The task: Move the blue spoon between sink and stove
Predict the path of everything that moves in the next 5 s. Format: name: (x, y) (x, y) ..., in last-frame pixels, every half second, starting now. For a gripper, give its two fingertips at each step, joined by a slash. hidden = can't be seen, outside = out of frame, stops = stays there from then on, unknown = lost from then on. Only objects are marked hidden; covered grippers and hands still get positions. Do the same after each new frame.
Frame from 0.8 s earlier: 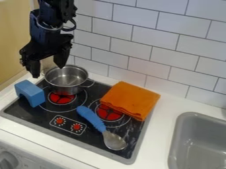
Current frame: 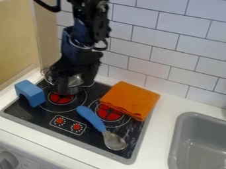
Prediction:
blue-handled spoon: (102, 128) (102, 128) (103, 127) (107, 125) (101, 129) (104, 117) (113, 110) (131, 112) (148, 114) (156, 120) (157, 128)
black robot gripper: (63, 93)/(88, 85) (71, 112)/(95, 103) (79, 122)/(98, 114) (84, 120)/(96, 114) (78, 123)/(92, 116) (81, 109)/(94, 103) (91, 101)/(105, 96) (113, 100)/(129, 99) (135, 100)/(152, 102) (144, 104)/(164, 108) (145, 110)/(169, 116)

